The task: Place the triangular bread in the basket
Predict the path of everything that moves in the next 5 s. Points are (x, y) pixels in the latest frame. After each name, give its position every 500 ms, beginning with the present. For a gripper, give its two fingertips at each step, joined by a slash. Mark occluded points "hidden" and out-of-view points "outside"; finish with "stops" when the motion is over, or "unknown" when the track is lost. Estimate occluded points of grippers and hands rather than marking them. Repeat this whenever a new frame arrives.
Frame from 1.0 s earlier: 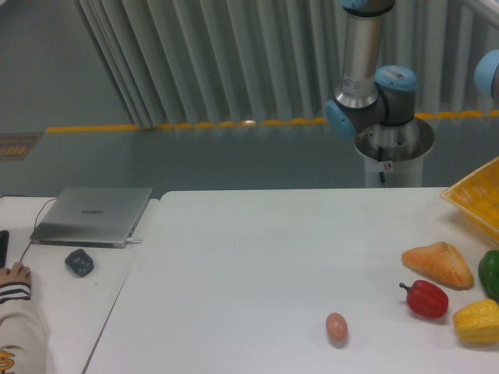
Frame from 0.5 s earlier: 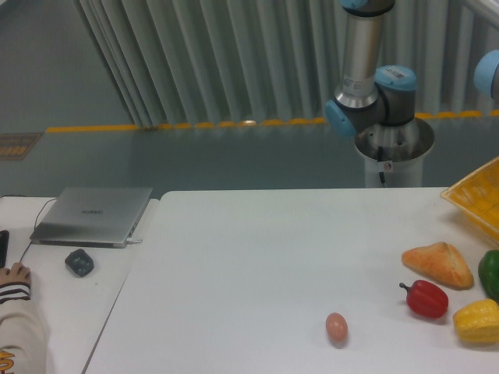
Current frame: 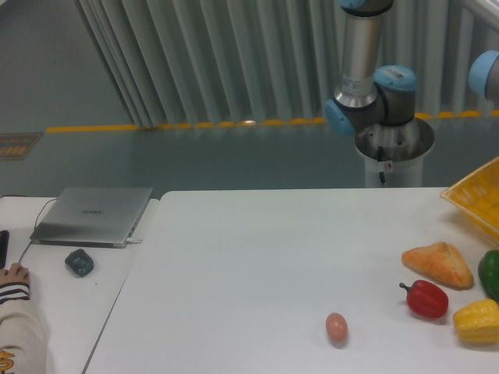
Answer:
triangular bread: (438, 264) (438, 264) (438, 264) (438, 265) (438, 266) (437, 265) (437, 262) (448, 244) (459, 228) hidden hidden
gripper: outside outside/(495, 213) (479, 252)/(438, 230) (452, 255)/(417, 233) (446, 265)/(415, 241) (444, 263)/(423, 248) (436, 257)/(435, 256) (437, 238)/(437, 238) (497, 207)/(497, 207) outside outside

